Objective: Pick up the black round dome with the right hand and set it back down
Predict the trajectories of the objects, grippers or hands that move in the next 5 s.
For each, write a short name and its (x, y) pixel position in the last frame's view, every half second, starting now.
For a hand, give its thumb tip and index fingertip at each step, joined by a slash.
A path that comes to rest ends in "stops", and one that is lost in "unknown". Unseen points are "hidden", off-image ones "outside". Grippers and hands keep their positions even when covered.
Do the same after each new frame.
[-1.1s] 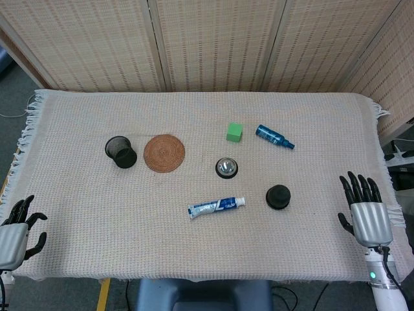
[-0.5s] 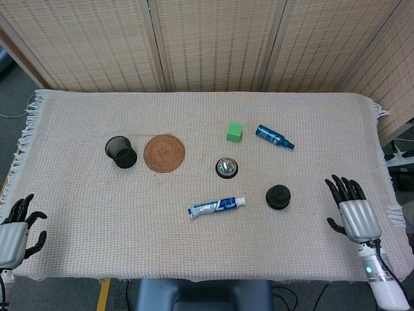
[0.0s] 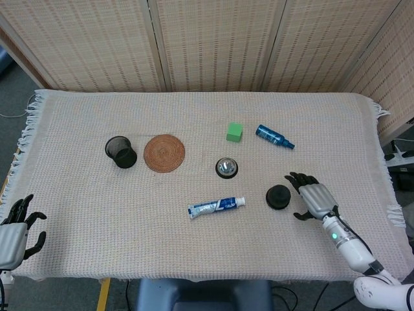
black round dome: (279, 196) (279, 196) (278, 197) (280, 198) (283, 198) (278, 187) (294, 176) (301, 181) (278, 188) (294, 194) (293, 200)
black round tray with dice: (278, 198) (278, 198) (278, 199) (279, 200) (283, 200) (278, 187) (293, 176) (301, 181) (276, 188) (293, 195) (292, 201)
right robot hand: (295, 214)/(285, 177) (278, 207)/(264, 172) (275, 210)/(263, 176) (277, 210)/(267, 181) (280, 209)/(273, 187) (275, 198)/(268, 174) (290, 190)/(284, 163) (298, 194)/(292, 168) (277, 204)/(265, 176) (291, 206)/(284, 182) (290, 210)/(284, 189)

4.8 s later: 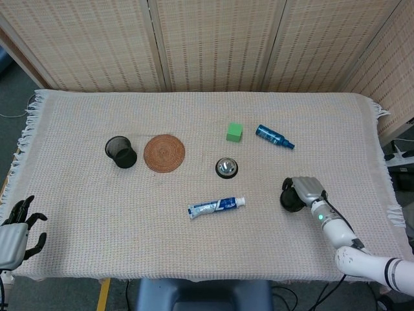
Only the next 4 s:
black round dome: (292, 199) (293, 201) (294, 201) (295, 201) (295, 201) (295, 201) (297, 201) (299, 201) (320, 221)
right robot hand: (290, 209)/(283, 188) (290, 212)/(284, 191) (291, 213)/(284, 183) (297, 214)/(288, 179) (301, 216)/(294, 181) (299, 213)/(292, 183) (301, 211)/(296, 187) (302, 213)/(297, 189) (324, 232)/(318, 207)

